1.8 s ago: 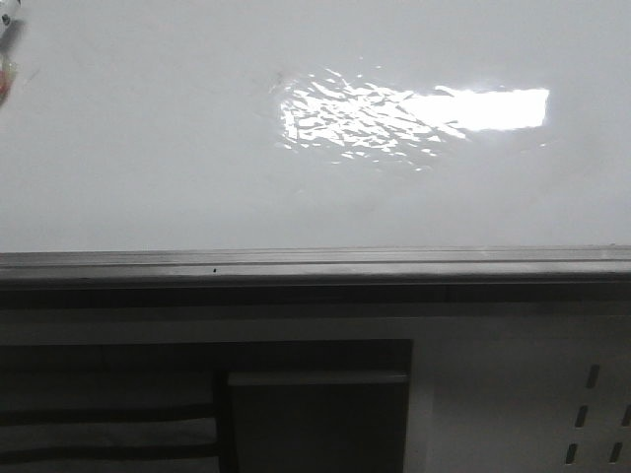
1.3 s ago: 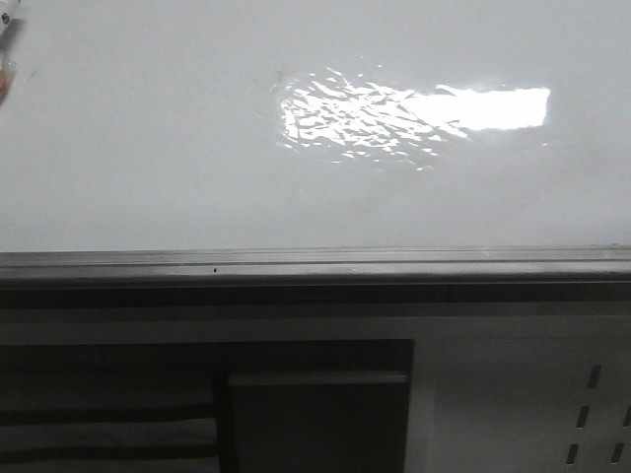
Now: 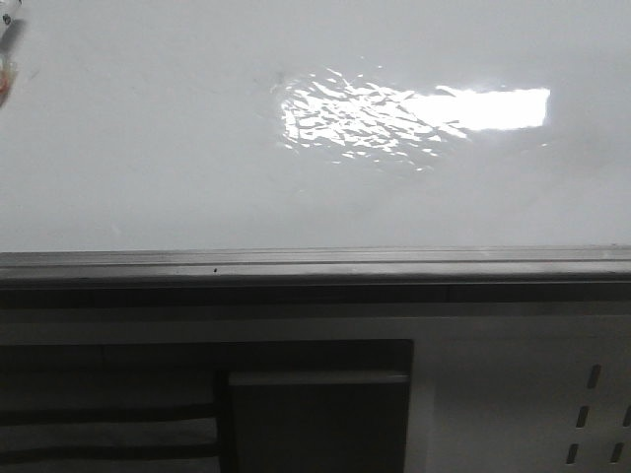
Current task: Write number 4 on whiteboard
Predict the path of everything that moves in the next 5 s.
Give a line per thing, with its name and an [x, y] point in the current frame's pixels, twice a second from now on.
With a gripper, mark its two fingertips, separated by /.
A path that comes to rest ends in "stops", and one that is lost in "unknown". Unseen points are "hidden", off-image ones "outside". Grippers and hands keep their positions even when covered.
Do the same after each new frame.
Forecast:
taped whiteboard marker: [4, 53] [4, 53] [4, 53] [4, 53] [4, 56] [3, 60] [5, 56] [77, 24] [204, 9] [290, 11] [296, 7]
robot's left gripper: outside outside outside outside outside/[1, 87] outside/[3, 90] outside [33, 35]/[42, 39] [233, 32]/[234, 36] outside/[293, 4] outside/[296, 2]

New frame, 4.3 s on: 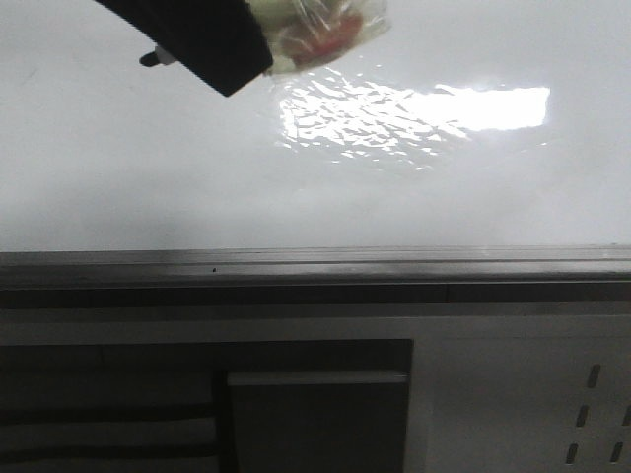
taped whiteboard marker: [288, 14] [294, 8] [299, 6] [433, 18] [566, 31] [517, 8] [424, 29] [465, 57] [439, 35] [461, 75] [432, 19]
robot's left gripper: [288, 8]/[290, 12] outside/[294, 3] outside/[298, 0] outside outside outside outside outside outside outside outside
robot's right gripper: outside outside outside outside outside outside outside [429, 88]/[443, 90] [466, 7]/[479, 9] [482, 56]/[491, 54] outside

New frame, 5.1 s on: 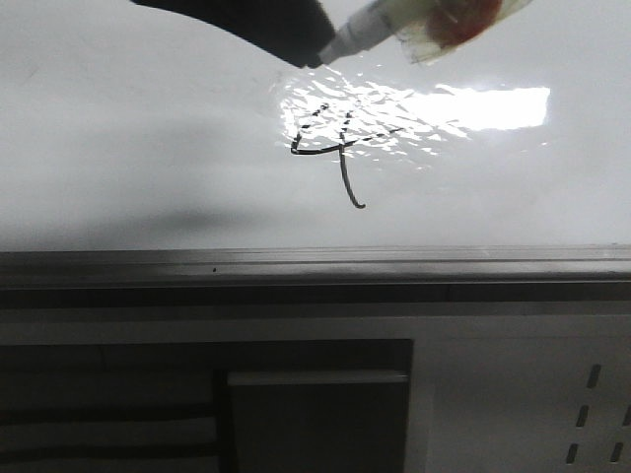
robot's left gripper: outside outside/[440, 4] outside outside outside outside outside outside stops

